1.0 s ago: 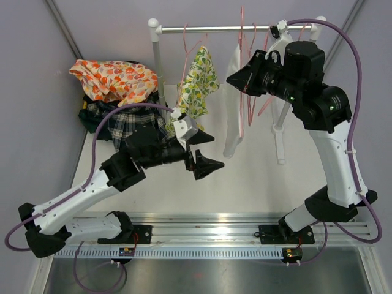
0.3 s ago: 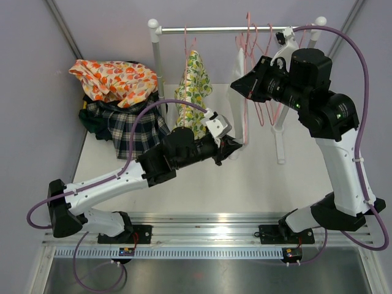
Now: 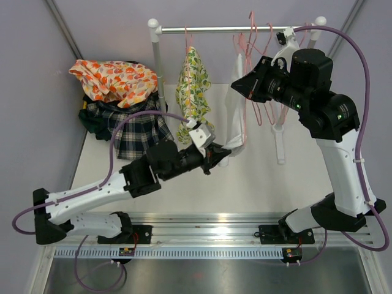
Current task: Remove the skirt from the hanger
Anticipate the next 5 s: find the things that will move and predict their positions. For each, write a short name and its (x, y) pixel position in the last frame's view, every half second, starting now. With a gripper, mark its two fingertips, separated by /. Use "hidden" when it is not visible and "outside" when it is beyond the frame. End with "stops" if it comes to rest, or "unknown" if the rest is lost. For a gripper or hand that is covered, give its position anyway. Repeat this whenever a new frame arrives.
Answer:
white skirt: (235, 110) (229, 148) (222, 160) (210, 202) (209, 212) (192, 180) (139, 120) (112, 96) (114, 105) (108, 98) (108, 98)
pink wire hanger: (247, 84) (238, 83) (237, 79) (241, 63) (238, 61) (236, 70) (235, 72) (236, 66) (234, 63) (238, 72) (231, 71)
pink wire hanger: (189, 73) (191, 73) (192, 72) (192, 70) (193, 68) (195, 66) (194, 68) stops
robot's left gripper: (231, 151)/(231, 151) (214, 212)/(214, 213) (223, 231)/(223, 231) (201, 252)/(201, 252) (209, 242)/(209, 243) (179, 161)/(180, 161) (123, 87)/(123, 87) (91, 52)/(94, 51) (102, 97)/(123, 91) (117, 136)/(140, 133) (121, 149)/(144, 146)
robot's right gripper: (234, 84)/(234, 84) (229, 92)/(229, 92) (220, 103)/(221, 103) (233, 59)/(233, 60) (225, 60)/(225, 60) (226, 76)/(227, 76) (227, 81)/(246, 87) (239, 102)/(258, 107) (226, 88)/(243, 86) (188, 78)/(206, 76) (188, 84)/(188, 84)

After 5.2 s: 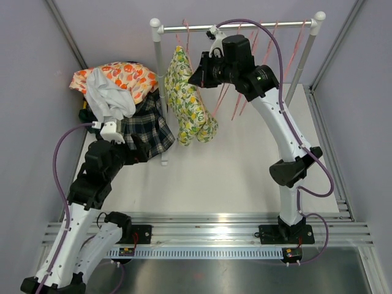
white skirt: (108, 98) (108, 98) (108, 98) (108, 98) (108, 98) (108, 98) (108, 99) (107, 104) (107, 110) stops
lemon-print skirt: (189, 99) (204, 88) (203, 123) (201, 167) (196, 182) (179, 160) (139, 111) (116, 89) (114, 104) (110, 101) (110, 101)
pink wire hanger: (228, 70) (235, 71) (235, 71) (236, 71) (238, 67) (238, 67) (238, 70) stops
pink wire hanger: (192, 69) (205, 63) (208, 67) (206, 63) (205, 65) (204, 72) (203, 73) (201, 69) (201, 69) (202, 72) (203, 73)
robot's left gripper: (128, 146)/(150, 145) (183, 133)/(202, 144) (210, 137)/(210, 137) (205, 220)/(205, 220) (207, 219)/(207, 219) (178, 144)/(178, 144) (106, 55)/(106, 55) (97, 49)/(106, 47) (99, 82)/(119, 76) (102, 120)/(127, 114) (102, 152)/(126, 149)
robot's right gripper: (190, 81)/(190, 81) (200, 74)/(200, 74) (210, 79)/(210, 79) (203, 80)/(203, 80) (200, 71)/(200, 71) (201, 86)/(201, 86) (204, 94)/(225, 95) (211, 118)/(231, 118) (213, 117)/(233, 117) (239, 135)/(258, 133) (248, 167)/(266, 165)

